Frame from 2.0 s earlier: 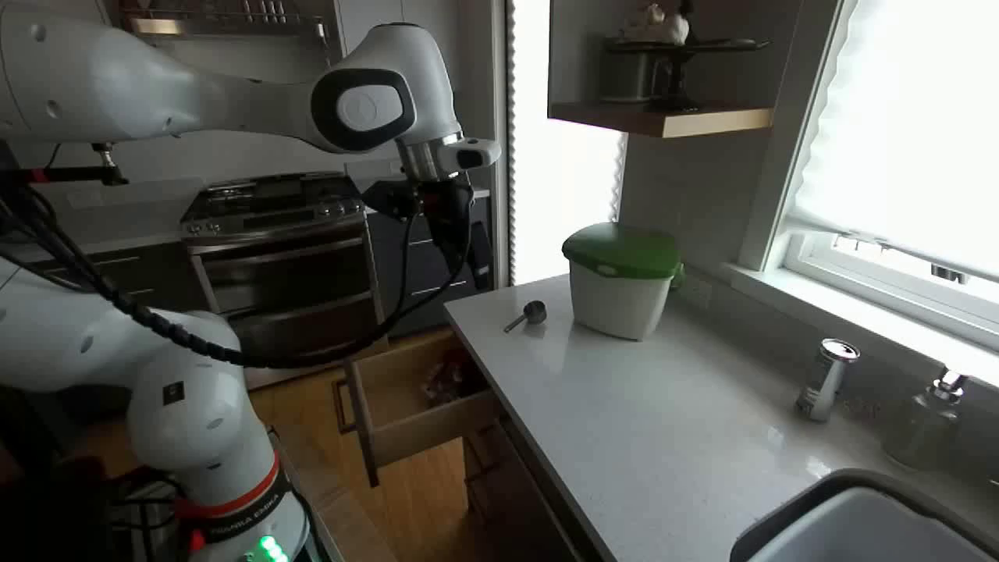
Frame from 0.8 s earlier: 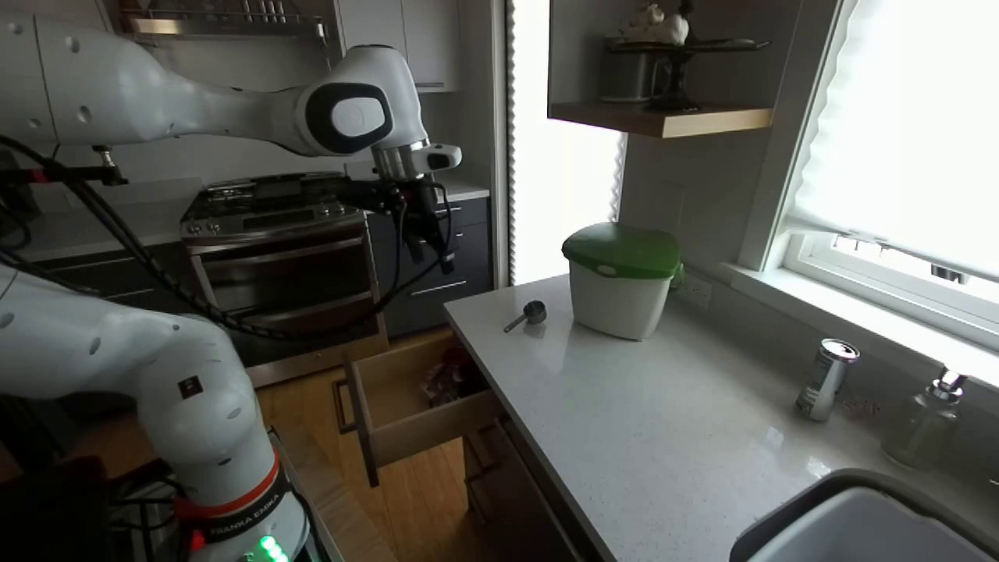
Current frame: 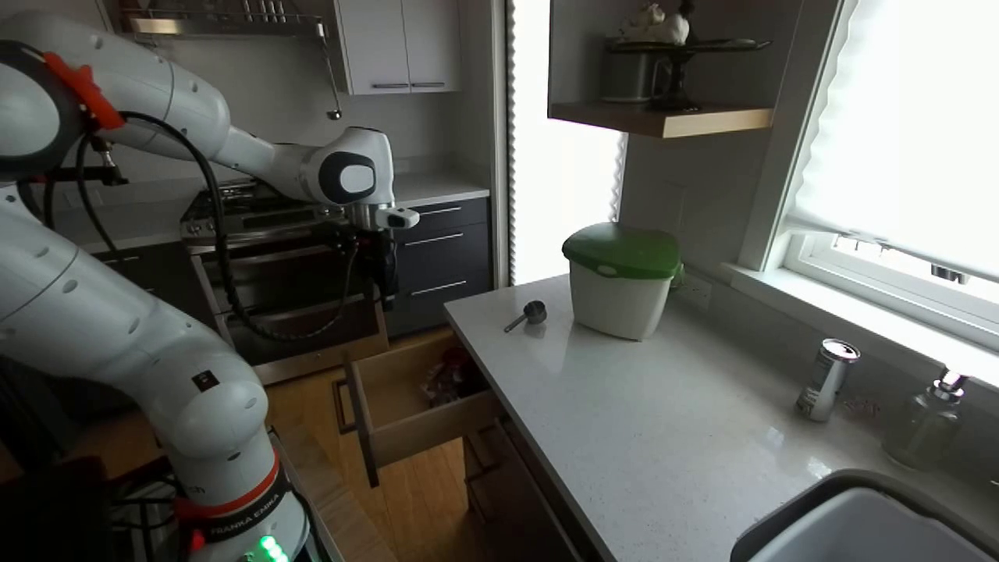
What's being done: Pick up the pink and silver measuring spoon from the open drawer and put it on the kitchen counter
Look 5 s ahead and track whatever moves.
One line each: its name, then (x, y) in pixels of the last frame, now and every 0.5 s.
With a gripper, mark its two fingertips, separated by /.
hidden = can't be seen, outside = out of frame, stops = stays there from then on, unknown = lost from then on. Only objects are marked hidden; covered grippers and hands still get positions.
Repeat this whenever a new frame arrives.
gripper: (390, 310)/(372, 297) (391, 310)/(374, 297) (388, 309)/(371, 296) (373, 315)/(361, 302) (385, 324)/(375, 308) (413, 345)/(404, 332) (418, 343)/(407, 330) (439, 346)/(423, 331) (452, 362)/(435, 347) (458, 369)/(438, 355) (451, 369)/(429, 356)

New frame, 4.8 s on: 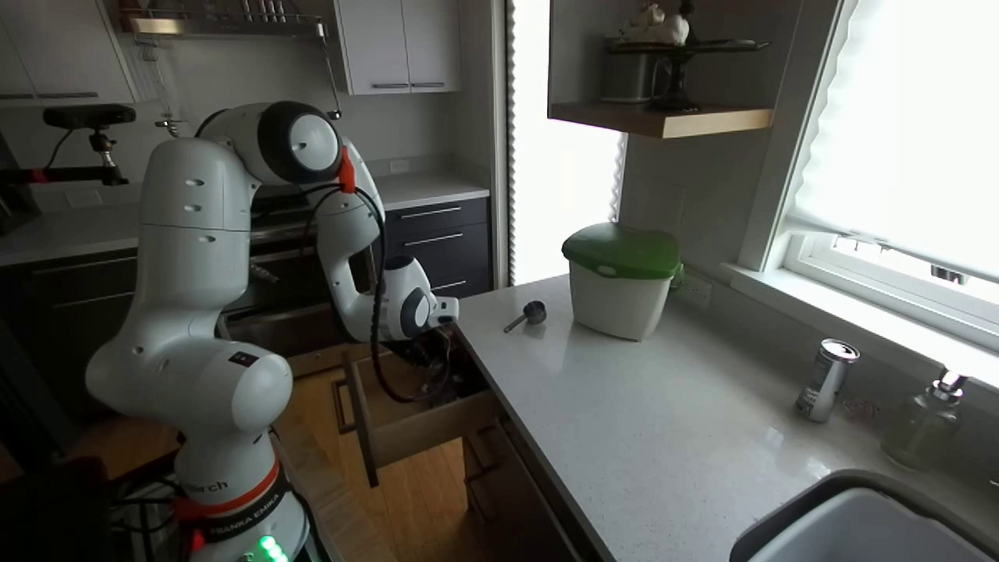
pink and silver measuring spoon: (450, 375) (450, 375) (450, 375) (450, 375) (450, 375) (450, 375) (450, 375) (447, 370) (446, 366) (444, 358) (440, 348)
gripper: (456, 370)/(434, 357) (447, 366)/(425, 354) (446, 367)/(429, 358) (446, 367)/(432, 361) (443, 369)/(434, 364) (444, 367)/(437, 364) (445, 367)/(440, 364) (443, 362)/(438, 360) (440, 361)/(435, 358) (434, 359)/(428, 356) (433, 352)/(427, 349)

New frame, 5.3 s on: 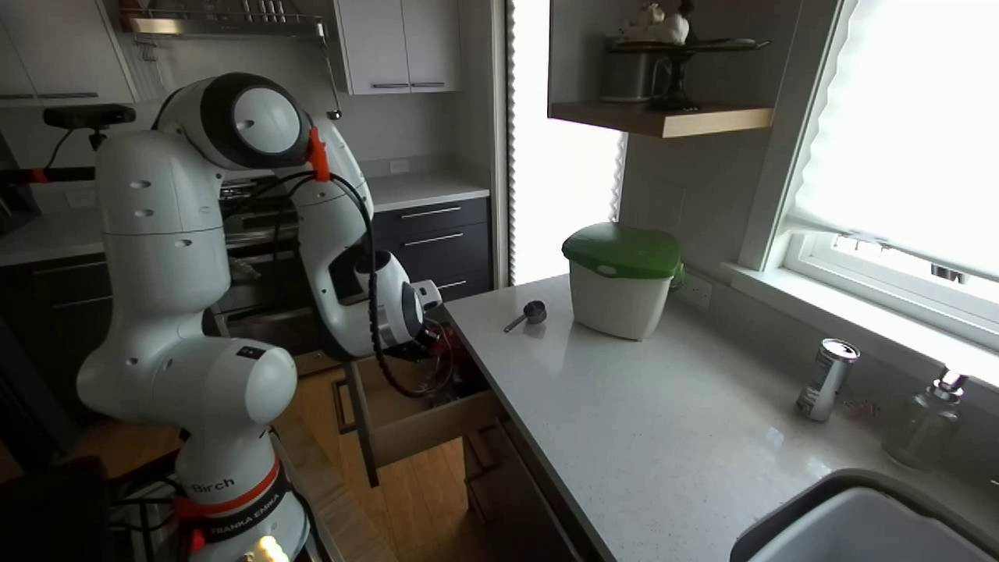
pink and silver measuring spoon: (437, 342) (428, 325) (420, 308) (444, 292) (476, 269) (486, 273) (497, 286) (505, 296) (509, 301) stops
gripper: (429, 350)/(423, 348) (415, 334)/(408, 333) (412, 315)/(406, 312) (440, 298)/(435, 294) (464, 272)/(461, 268) (474, 274)/(471, 271) (488, 289)/(485, 286) (496, 300)/(493, 297) (501, 305)/(498, 302) (505, 308)/(496, 298) (494, 308)/(480, 295)

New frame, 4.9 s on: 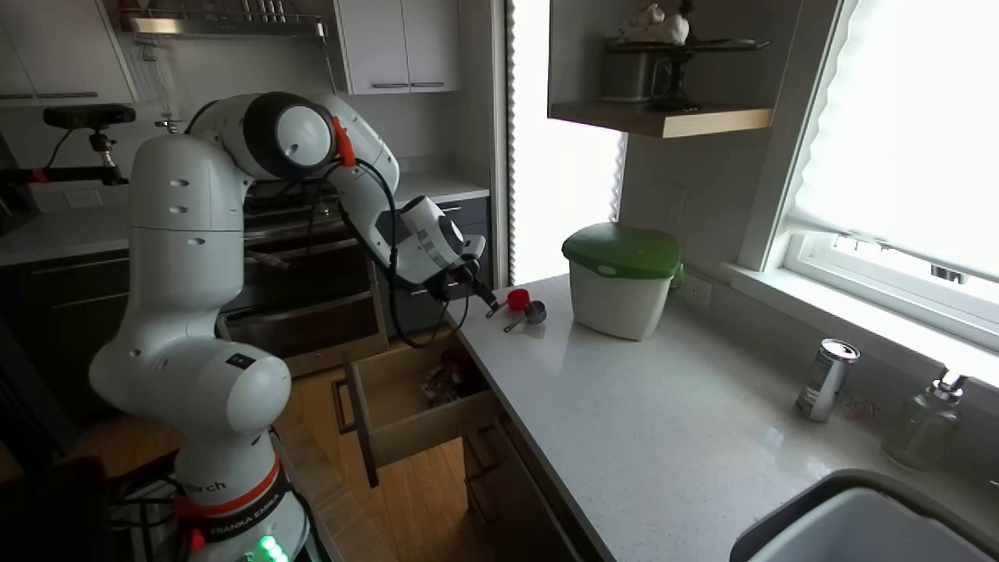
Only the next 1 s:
gripper: (498, 307)/(484, 294) (472, 311)/(456, 298) (444, 291)/(430, 277)

